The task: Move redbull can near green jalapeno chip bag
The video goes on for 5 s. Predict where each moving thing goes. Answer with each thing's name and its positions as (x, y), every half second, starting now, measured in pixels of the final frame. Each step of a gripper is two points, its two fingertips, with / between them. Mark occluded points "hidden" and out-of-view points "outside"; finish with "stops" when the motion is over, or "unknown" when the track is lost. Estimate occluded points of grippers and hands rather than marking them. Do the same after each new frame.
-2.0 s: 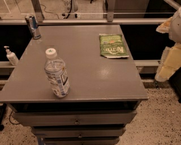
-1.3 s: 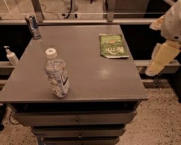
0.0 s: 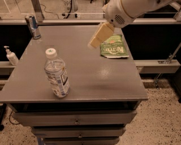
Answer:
robot gripper with yellow fingers: (90, 47)/(90, 45) (88, 48)/(88, 46) (78, 48)/(78, 46) (64, 46)/(64, 43) (52, 40)/(52, 38) (42, 37)/(43, 35) (34, 37)/(36, 34) (32, 39)/(34, 36) (29, 39)/(32, 34) (25, 39)/(30, 30) (24, 38)/(29, 27)

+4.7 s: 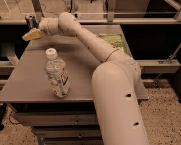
Red Bull can: (33, 27) (33, 27) (33, 27) (33, 27) (33, 25) (34, 25) (39, 25) (45, 25) (61, 20) (77, 16) (89, 17)
robot gripper with yellow fingers: (24, 39)/(29, 29) (23, 38)/(29, 26) (25, 33)/(29, 25) (27, 29)/(30, 24) (27, 27)/(30, 24) (29, 27)/(31, 23) (33, 28)/(35, 24) (39, 27)/(42, 24) (55, 22)/(58, 18) (72, 18)/(74, 15) (84, 19)/(86, 16)

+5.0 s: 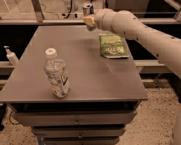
Red Bull can: (89, 17) (90, 21) (91, 24) (92, 27) (93, 28) (95, 29) stops
robot gripper with yellow fingers: (84, 19)/(86, 16) (85, 22)/(87, 19) (86, 26)/(88, 22) (87, 28)/(89, 25) (88, 29)/(90, 26) (89, 30)/(92, 27) (87, 32)/(92, 26) (86, 34)/(92, 27) (94, 31)/(99, 27) (104, 28)/(107, 25) (104, 29)/(107, 25)

